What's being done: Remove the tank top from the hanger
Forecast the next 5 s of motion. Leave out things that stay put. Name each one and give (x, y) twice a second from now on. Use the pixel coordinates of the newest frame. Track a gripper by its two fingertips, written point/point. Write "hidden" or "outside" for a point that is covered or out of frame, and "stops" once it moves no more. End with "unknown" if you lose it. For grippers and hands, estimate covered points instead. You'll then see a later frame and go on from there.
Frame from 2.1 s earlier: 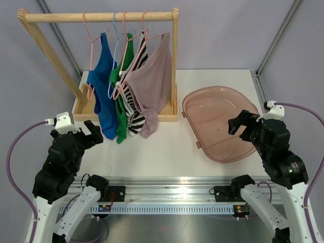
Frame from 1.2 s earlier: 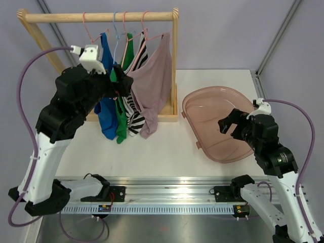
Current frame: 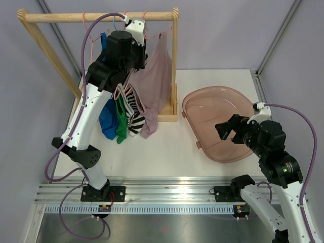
mauve tank top: (152, 85) (154, 85) (148, 84) (145, 110) (147, 129) (149, 131) (151, 129) (156, 127) (150, 128) (164, 137) (167, 142)
pink hanger: (147, 57) (150, 56) (142, 52) (139, 98) (141, 131) (142, 139) (142, 135) (144, 127) (142, 67) (139, 58) (144, 76)
robot's left gripper: (140, 55)/(145, 56) (145, 58)/(145, 58) (139, 52)/(139, 52) (132, 105)/(132, 105) (140, 143)/(140, 143) (143, 142)/(143, 142) (139, 142)/(139, 142) (139, 135)/(139, 135) (135, 85)/(135, 85) (135, 75)/(135, 75) (140, 86)/(140, 86)
robot's right gripper: (216, 125)/(232, 126) (216, 125)/(232, 126) (216, 125)/(232, 126) (204, 124)/(217, 123) (177, 124)/(187, 124) (168, 124)/(174, 123) (184, 114)/(184, 114) (189, 111)/(189, 111) (176, 110)/(176, 110) (168, 120)/(168, 120) (161, 148)/(172, 143)

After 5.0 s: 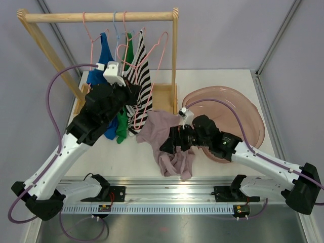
mauve tank top: (168, 142) (167, 148) (167, 148) (167, 148) (166, 149) (172, 136) (191, 122) (214, 124) (220, 129) stops
pink hanger: (144, 77) (146, 65) (147, 50) (147, 55) stops
robot's left gripper: (140, 86)/(140, 86) (143, 63)/(143, 63) (145, 52)/(145, 52) (136, 57)/(154, 59) (98, 74)/(122, 74) (87, 96)/(111, 95) (79, 93)/(103, 91) (87, 71)/(112, 69) (111, 55)/(135, 56) (116, 55)/(134, 57) (111, 52)/(131, 54)
robot's right gripper: (161, 148)/(172, 143) (165, 140)/(178, 135) (165, 142)/(178, 137) (161, 145)/(176, 139) (162, 150)/(173, 146) (168, 136)/(168, 136) (201, 92)/(201, 92) (212, 103)/(233, 104) (210, 109)/(231, 110) (203, 112)/(221, 112) (200, 113)/(218, 112)

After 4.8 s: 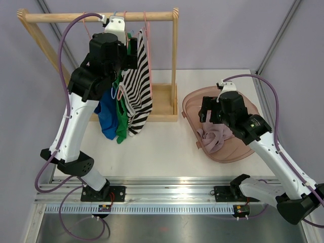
black and white striped tank top: (137, 90) (138, 89) (138, 89) (137, 91) (136, 100) (137, 128) (142, 137) (146, 135) (147, 133) (150, 133) (155, 146)
pink hanger: (130, 57) (131, 57) (133, 57) (133, 56) (128, 73) (124, 119) (136, 141) (139, 139) (139, 135) (139, 104) (123, 67)
robot's left gripper: (110, 53)/(132, 55) (120, 52)/(135, 54) (130, 57)/(133, 58) (133, 54)/(133, 54) (126, 68)/(126, 68) (123, 119)/(123, 119) (139, 142)/(140, 142) (143, 142)/(143, 142) (139, 141)/(139, 141) (134, 117)/(134, 117) (120, 79)/(120, 79)
robot's right gripper: (200, 113)/(218, 112) (199, 113)/(217, 113) (199, 114)/(216, 113) (199, 114)/(216, 113) (197, 114)/(214, 113) (181, 119)/(195, 115) (160, 132)/(170, 128) (174, 122)/(174, 122) (183, 108)/(183, 108) (177, 108)/(177, 108) (168, 116)/(168, 116)

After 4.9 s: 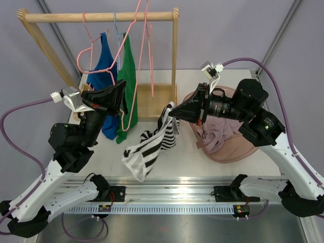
black and white striped tank top: (153, 144) (162, 152) (165, 155) (165, 155) (165, 155) (165, 155) (165, 155) (161, 157) (178, 129) (203, 108) (227, 120)
pink hanger: (123, 63) (122, 78) (129, 76) (139, 54) (142, 55) (142, 55) (143, 55) (143, 55) (145, 55) stops
robot's left gripper: (124, 80)/(124, 80) (117, 85)/(117, 85) (130, 80)/(131, 80) (139, 51)/(139, 51) (142, 49)/(143, 49) (126, 55)/(147, 54) (89, 72)/(112, 70) (89, 98)/(112, 97) (85, 110)/(108, 109) (81, 107)/(105, 105) (80, 85)/(105, 82)
robot's right gripper: (169, 112)/(169, 112) (159, 138)/(166, 133) (162, 137)/(174, 130) (166, 135)/(178, 128) (167, 136)/(180, 128) (163, 137)/(177, 130) (162, 151)/(177, 144) (163, 160)/(166, 158) (165, 137)/(165, 137) (211, 95)/(211, 95) (215, 105)/(235, 105)

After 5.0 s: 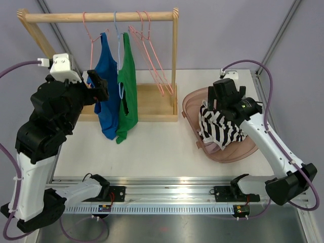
green tank top: (127, 91) (127, 91) (126, 90) (123, 89) (120, 89) (121, 108) (128, 131) (135, 135) (136, 134) (136, 130) (140, 130)
light blue hanger: (121, 56) (121, 56) (118, 56) (116, 55) (111, 57) (111, 89) (121, 129) (135, 141) (136, 140) (134, 127) (127, 100)
robot's left gripper: (81, 84)/(106, 81) (102, 65)/(126, 63) (111, 57)/(119, 57) (119, 57)/(119, 57) (111, 54)/(111, 54) (111, 89)/(111, 89) (124, 133)/(124, 133) (138, 143)/(138, 143) (140, 142)/(140, 142) (136, 143)/(136, 143) (127, 115)/(127, 115)
robot's right gripper: (214, 104)/(235, 104) (203, 109)/(221, 109) (194, 119)/(209, 117) (193, 120)/(207, 117) (194, 119)/(208, 116) (186, 122)/(198, 117) (168, 133)/(176, 130) (153, 128)/(164, 125) (162, 122)/(162, 122) (176, 112)/(176, 112) (168, 108)/(168, 108)

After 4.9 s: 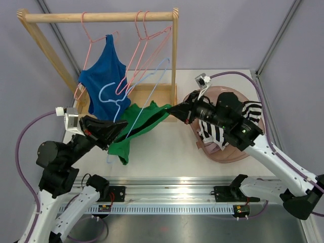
green tank top: (137, 127) (164, 152) (176, 167) (177, 170) (177, 170) (177, 170) (177, 171) (173, 163) (194, 130) (215, 111) (206, 117)
pink hanger: (142, 54) (142, 54) (142, 54) (142, 54) (142, 55) (146, 55) (148, 55) (150, 53) (148, 54) (149, 54) (144, 55)
light blue hanger: (130, 104) (108, 72) (101, 75) (108, 83) (120, 60) (130, 52) (137, 54) (141, 52) (139, 53) (139, 53) (135, 54)
robot's left gripper: (128, 120)/(128, 120) (122, 75)/(122, 75) (87, 91)/(87, 91) (116, 94)/(116, 94) (120, 55)/(120, 55) (132, 55)/(134, 55) (112, 67)/(131, 65) (74, 84)/(97, 81) (74, 97)/(98, 94) (70, 94)/(95, 91) (71, 74)/(97, 70)
robot's right gripper: (168, 109)/(168, 109) (159, 114)/(159, 114) (163, 141)/(163, 141) (164, 148)/(178, 142) (167, 149)/(180, 142) (167, 158)/(180, 150) (168, 172)/(183, 162) (172, 165)/(173, 165) (191, 123)/(193, 122) (220, 104)/(222, 104) (205, 108)/(223, 109)

